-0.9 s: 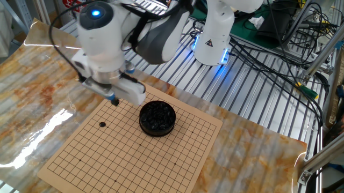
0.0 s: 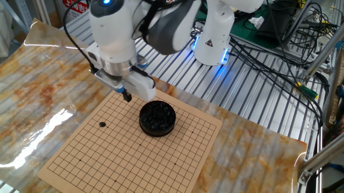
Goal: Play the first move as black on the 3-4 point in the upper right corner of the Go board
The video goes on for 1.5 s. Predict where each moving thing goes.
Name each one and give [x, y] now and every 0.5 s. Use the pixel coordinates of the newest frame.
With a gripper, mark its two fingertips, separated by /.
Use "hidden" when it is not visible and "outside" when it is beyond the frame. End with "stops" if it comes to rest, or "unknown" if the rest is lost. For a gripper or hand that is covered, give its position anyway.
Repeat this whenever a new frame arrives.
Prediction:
gripper: [127, 101]/[127, 101] [130, 94]/[130, 94] [134, 89]/[134, 89] [133, 89]/[133, 89]

